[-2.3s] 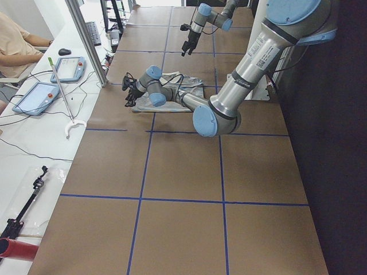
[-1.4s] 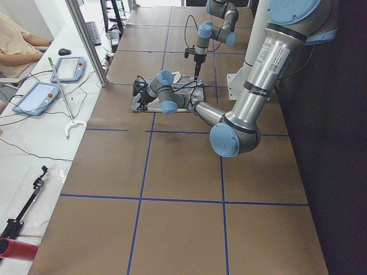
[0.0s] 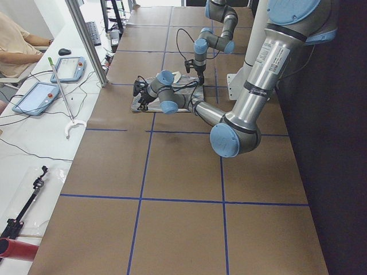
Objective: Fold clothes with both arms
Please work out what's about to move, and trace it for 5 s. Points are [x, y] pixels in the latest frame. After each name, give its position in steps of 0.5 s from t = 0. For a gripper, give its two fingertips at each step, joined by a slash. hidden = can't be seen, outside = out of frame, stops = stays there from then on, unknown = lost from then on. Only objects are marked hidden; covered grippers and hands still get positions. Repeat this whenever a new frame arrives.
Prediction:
robot's right gripper: [202, 85]/[199, 76] [198, 75]/[195, 66] [193, 74]/[190, 65] [188, 82]/[186, 74] [190, 85]/[188, 77] [190, 87]/[188, 79] [187, 83]/[185, 75] [187, 74]/[184, 66] [182, 75]/[180, 67] [177, 84]/[176, 75] [177, 87]/[176, 78]

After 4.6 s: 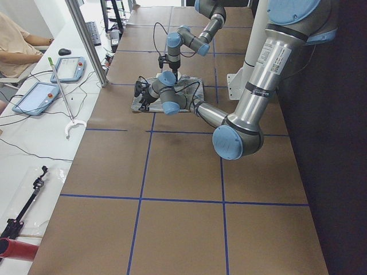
robot's right gripper: [177, 85]/[176, 76] [177, 87]/[176, 78] [175, 85]/[174, 76] [170, 76]/[168, 67] [171, 74]/[171, 66] [188, 76]/[191, 70] [194, 80]/[199, 76] [194, 80]/[199, 77] [194, 81]/[199, 78] [195, 82]/[199, 79] [198, 82]/[198, 81]

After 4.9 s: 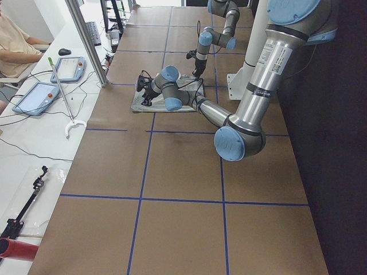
robot's left gripper: [143, 105]/[144, 98] [145, 103]/[145, 95] [172, 96]/[171, 89] [198, 106]/[196, 99] [206, 112]/[204, 105] [207, 111]/[204, 104] [207, 112]/[205, 106] [207, 111]/[206, 108] [207, 105]/[207, 105] [203, 91]/[203, 91] [180, 90]/[180, 89]
robot's right gripper: [198, 82]/[198, 81] [198, 81]/[199, 81] [201, 79]/[201, 79] [203, 79]/[203, 79] [203, 79]/[203, 79] [203, 79]/[203, 79] [203, 79]/[203, 79] [203, 79]/[203, 79] [203, 78]/[203, 78] [200, 68]/[200, 68] [181, 67]/[181, 67]

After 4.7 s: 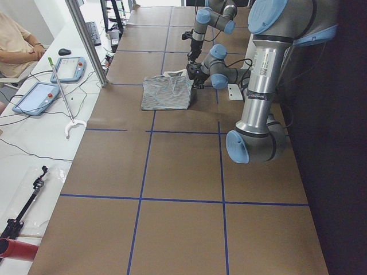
striped shirt: [168, 91] [165, 91] [161, 91] [158, 92] stops
robot's left gripper: [192, 88]/[192, 88] [171, 92]/[171, 92] [153, 98]/[153, 98] [144, 105]/[144, 104] [139, 107]/[139, 102] [146, 96]/[146, 94] [157, 95]/[157, 95] [156, 97]/[156, 97] [143, 97]/[143, 96] [124, 96]/[124, 96] [117, 99]/[117, 99]
robot's right gripper: [192, 66]/[192, 66] [172, 71]/[172, 71] [159, 75]/[159, 74] [151, 77]/[152, 77] [143, 74]/[149, 72] [148, 73]/[157, 69] [161, 79]/[164, 77] [163, 79]/[163, 79] [159, 80]/[159, 80] [156, 80]/[156, 80] [156, 82]/[156, 82]

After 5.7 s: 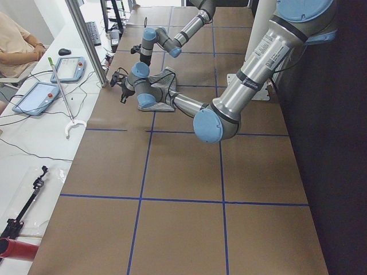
robot's left gripper: [122, 101]/[122, 101] [123, 108]/[123, 108] [115, 125]/[115, 125] [103, 142]/[103, 142] [106, 156]/[106, 155] [132, 172]/[140, 156] [147, 174]/[153, 155] [155, 200]/[163, 181] [152, 203]/[161, 185] [155, 200]/[164, 181] [156, 199]/[164, 181]
robot's right gripper: [144, 78]/[144, 78] [135, 67]/[135, 67] [140, 47]/[140, 47] [149, 21]/[149, 21] [163, 7]/[163, 6] [172, 8]/[173, 4] [174, 11]/[174, 7] [173, 11]/[173, 7] [173, 12]/[173, 8] stops

